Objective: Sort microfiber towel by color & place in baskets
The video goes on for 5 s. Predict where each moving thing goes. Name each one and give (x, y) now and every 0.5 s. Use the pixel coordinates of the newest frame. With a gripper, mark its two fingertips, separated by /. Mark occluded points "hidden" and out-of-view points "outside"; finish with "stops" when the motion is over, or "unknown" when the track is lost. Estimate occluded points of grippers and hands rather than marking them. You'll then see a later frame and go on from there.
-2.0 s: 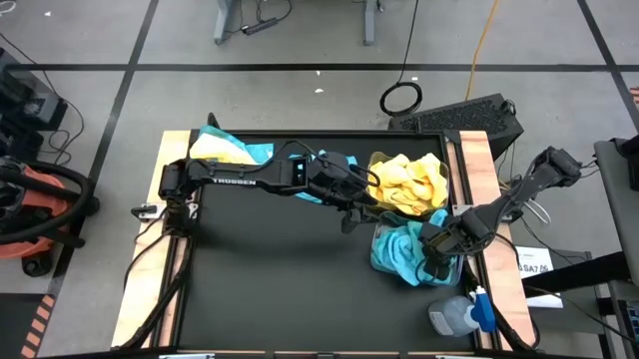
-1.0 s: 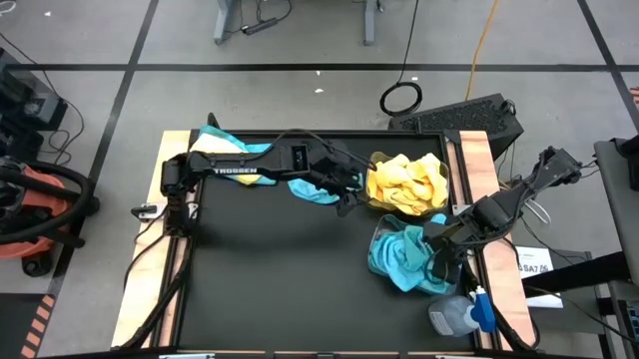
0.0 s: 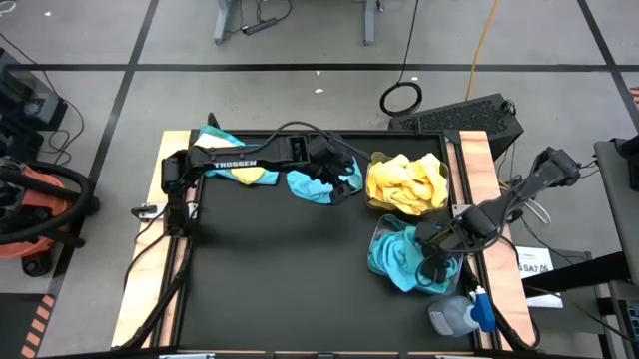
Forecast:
blue microfiber towel: (323, 177) (323, 177) (323, 177) (323, 177) (323, 177) (323, 178) (323, 178) (324, 182) (335, 184) (353, 195) (371, 206)
robot's left gripper: (349, 174)/(355, 189) (349, 173)/(354, 189) (338, 172)/(345, 187) (328, 175)/(335, 189) (321, 167)/(330, 181) (314, 176)/(323, 187) (312, 181)/(319, 191) (317, 191)/(317, 192) (336, 186)/(336, 186) (347, 183)/(347, 183) (367, 206)/(367, 206)
robot's right gripper: (427, 257)/(427, 257) (426, 264)/(426, 264) (423, 268)/(425, 263) (420, 271)/(422, 258) (416, 258)/(417, 244) (414, 257)/(414, 243) (413, 257)/(414, 243) (413, 257)/(414, 243) (404, 240)/(406, 225) (393, 217)/(397, 201) (384, 206)/(390, 190)

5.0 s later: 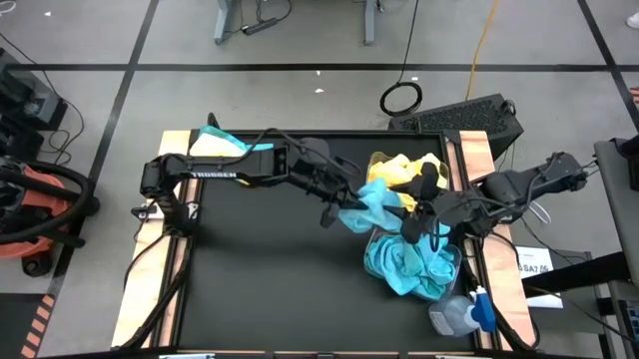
blue microfiber towel: (371, 206) (366, 217) (373, 228) (395, 243) (406, 252) stops
robot's left gripper: (367, 206)/(367, 206) (370, 210)/(370, 211) (373, 209)/(372, 215) (374, 198)/(371, 220) (373, 189)/(372, 211) (373, 184)/(372, 207) (371, 180)/(371, 201) (371, 179)/(371, 200) (371, 179)/(371, 200) (368, 181)/(368, 202) (361, 185)/(362, 206)
robot's right gripper: (384, 206)/(390, 190) (364, 225)/(369, 203) (367, 214)/(368, 209) (399, 233)/(399, 232) (409, 243)/(409, 243) (399, 249)/(399, 249) (394, 247)/(394, 246) (393, 253)/(397, 241) (400, 248)/(401, 233) (389, 244)/(389, 241) (388, 247)/(388, 246)

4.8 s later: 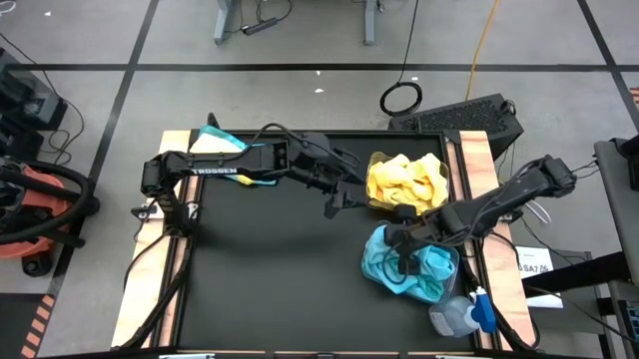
robot's left gripper: (366, 183)/(366, 204) (358, 180)/(360, 200) (350, 177)/(353, 195) (317, 157)/(323, 176) (263, 144)/(272, 161) (246, 156)/(256, 171) (249, 152)/(260, 167) (224, 150)/(235, 166) (220, 145)/(229, 161) (225, 159)/(230, 168) (225, 155)/(225, 155)
robot's right gripper: (390, 245)/(390, 244) (390, 248)/(390, 248) (387, 252)/(387, 250) (387, 252)/(388, 240) (388, 243)/(389, 228) (395, 252)/(395, 236) (376, 255)/(375, 241) (371, 249)/(371, 238) (370, 249)/(370, 238) (370, 248)/(369, 238) (375, 250)/(373, 240)

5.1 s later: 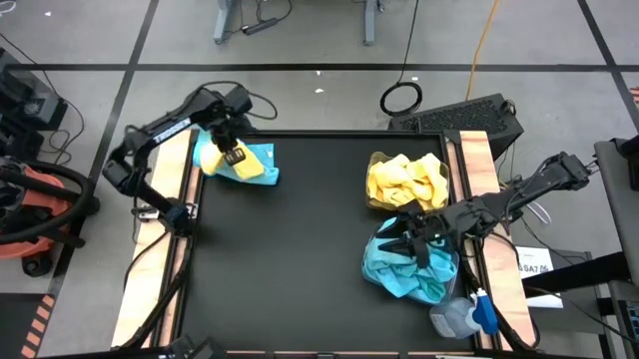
yellow microfiber towel: (231, 159) (268, 155) (304, 178) (339, 207) (352, 210) (358, 206) (364, 203) (390, 194) (409, 189) stops
robot's left gripper: (227, 150)/(227, 150) (256, 138)/(256, 138) (309, 156)/(309, 156) (336, 192)/(336, 192) (345, 200)/(345, 200) (345, 204)/(345, 204) (345, 192)/(345, 204) (340, 188)/(341, 209) stops
robot's right gripper: (378, 248)/(375, 238) (388, 228)/(384, 214) (382, 204)/(383, 183) (367, 204)/(369, 182) (353, 215)/(354, 194) (343, 219)/(342, 205) (357, 201)/(357, 201) (414, 176)/(414, 176) (420, 178)/(420, 178) (399, 190)/(400, 190) (393, 199)/(393, 199)

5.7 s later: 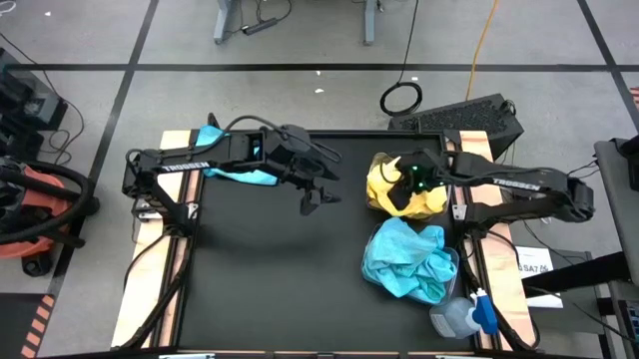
blue microfiber towel: (235, 160) (235, 160) (235, 160) (235, 160) (235, 160) (235, 160) (236, 161) (241, 163) (260, 165) (287, 172) (310, 184)
robot's left gripper: (339, 180)/(340, 200) (334, 172)/(337, 192) (295, 150)/(304, 169) (264, 141)/(275, 157) (240, 151)/(254, 163) (227, 155)/(243, 165) (230, 157)/(248, 164) (239, 170)/(253, 176) (262, 173)/(263, 173) (285, 163)/(285, 163) (313, 166)/(313, 167)
robot's right gripper: (389, 194)/(397, 187) (391, 188)/(400, 179) (395, 184)/(402, 173) (401, 200)/(405, 188) (403, 210)/(405, 197) (403, 211)/(405, 198) (403, 211)/(405, 198) (401, 210)/(404, 198) (401, 211)/(403, 198) (390, 210)/(392, 196) (382, 207)/(384, 191)

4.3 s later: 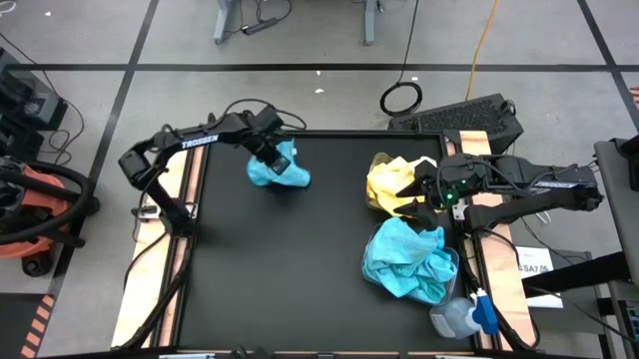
blue microfiber towel: (278, 167) (300, 179) (323, 192) (340, 203) (335, 207) (343, 205) (377, 207) (392, 232) (403, 252) stops
robot's left gripper: (277, 165)/(277, 165) (300, 163)/(301, 163) (329, 178)/(329, 179) (339, 199)/(339, 200) (343, 202)/(343, 203) (344, 192)/(344, 198) (336, 190)/(337, 211) (332, 191)/(333, 212) (329, 181)/(331, 202) (325, 172)/(329, 192) (322, 174)/(325, 194)
robot's right gripper: (395, 211)/(397, 197) (387, 209)/(389, 195) (373, 204)/(374, 188) (350, 212)/(350, 189) (335, 211)/(334, 191) (336, 201)/(336, 200) (381, 211)/(381, 210) (416, 244)/(416, 244) (416, 263)/(416, 263) (414, 265)/(414, 265) (413, 271)/(413, 265)

